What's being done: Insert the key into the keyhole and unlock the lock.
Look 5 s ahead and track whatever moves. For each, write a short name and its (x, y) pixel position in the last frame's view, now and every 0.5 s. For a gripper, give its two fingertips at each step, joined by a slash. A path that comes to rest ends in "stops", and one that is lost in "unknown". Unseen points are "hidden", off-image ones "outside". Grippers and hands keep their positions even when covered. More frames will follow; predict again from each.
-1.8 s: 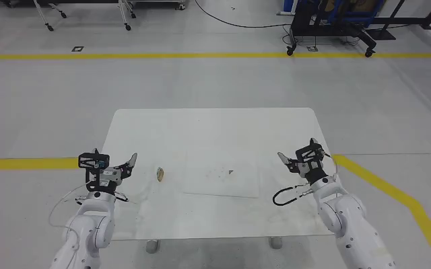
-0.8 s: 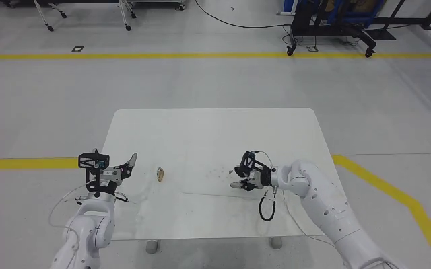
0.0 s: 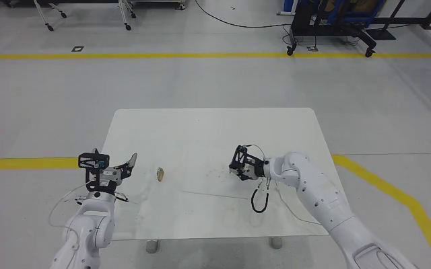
small silver key: (230, 171) (238, 153) (242, 151) (224, 149) (209, 153) (202, 157) (199, 161) (200, 167) (201, 173) stops
left gripper: (96, 149)/(136, 153) (96, 149)/(136, 153) (96, 149)/(136, 153) (156, 151)/(181, 161) (185, 155)/(196, 161) (195, 157)/(198, 160) (196, 159)/(199, 162) (197, 164)/(199, 168) (198, 169)/(199, 173) stops
right gripper: (230, 171)/(231, 169) (238, 153)/(240, 150) (244, 150)/(246, 148) (227, 148)/(229, 146) (213, 151)/(215, 150) (204, 155)/(206, 154) (200, 160)/(202, 159) (201, 167)/(202, 165) (202, 174)/(203, 171) stops

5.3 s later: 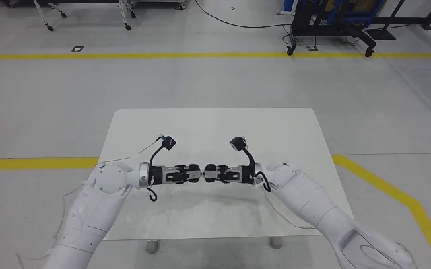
small silver key: (202, 174) (213, 166) (215, 164) (215, 164) (215, 164) (215, 164) (211, 158) (207, 151) (203, 145) (213, 137) (213, 136)
brass padlock: hidden (160, 174) (160, 174) (160, 174) (161, 173) (162, 171) (168, 168) (175, 165) (182, 162) (192, 145) (187, 137)
left gripper: (199, 171)/(201, 174) (179, 155)/(189, 165) (155, 165)/(167, 168) (154, 163)/(162, 170) (157, 162)/(162, 169) (158, 163)/(161, 167) (167, 161)/(169, 163) (175, 158)/(178, 160) (184, 156)/(187, 157) (189, 140)/(188, 143) (185, 132)/(182, 136)
right gripper: (203, 174)/(205, 172) (215, 166)/(218, 165) (218, 164)/(220, 163) (218, 164)/(220, 163) (218, 164)/(220, 163) (218, 164)/(220, 163) (214, 158)/(217, 157) (210, 152)/(213, 151) (207, 145)/(209, 145) (216, 137)/(218, 137) (216, 137)/(218, 137)

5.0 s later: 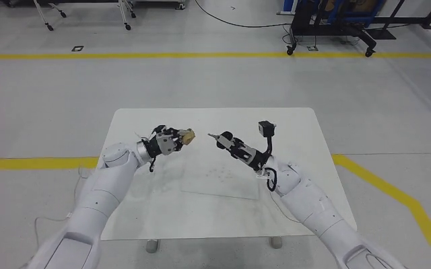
small silver key: (213, 136) (207, 136) (201, 138) (199, 140) (197, 141) (197, 141) (196, 140) (190, 139) stops
right gripper: (216, 137)/(218, 137) (209, 137)/(211, 138) (203, 140)/(204, 141) (201, 141)/(202, 142) (199, 142)/(201, 143) (198, 142)/(199, 143) (198, 141)/(200, 143) (195, 140)/(200, 147) (191, 141)/(190, 151) (193, 141)/(192, 145) (201, 135)/(196, 144)

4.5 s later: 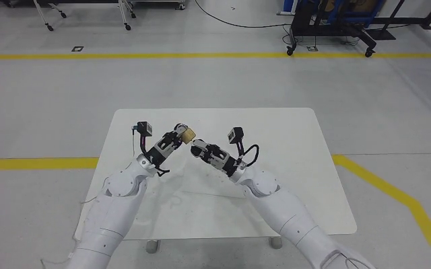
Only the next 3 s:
small silver key: (192, 141) (191, 141) (191, 142) (194, 149) (210, 176) (209, 180) (208, 180)
brass padlock: (187, 134) (186, 134) (185, 135) (189, 141) (208, 168) (208, 171) (208, 171)
left gripper: (184, 128)/(184, 129) (182, 127)/(182, 129) (181, 127)/(181, 129) (185, 133)/(185, 135) (204, 158)/(208, 161) (193, 156)/(205, 158) (153, 127)/(171, 124)
right gripper: (193, 141)/(192, 145) (201, 135)/(196, 144) (209, 130)/(200, 142) (221, 125)/(208, 139) (239, 126)/(228, 135) (240, 125)/(230, 134) (247, 117)/(238, 127)

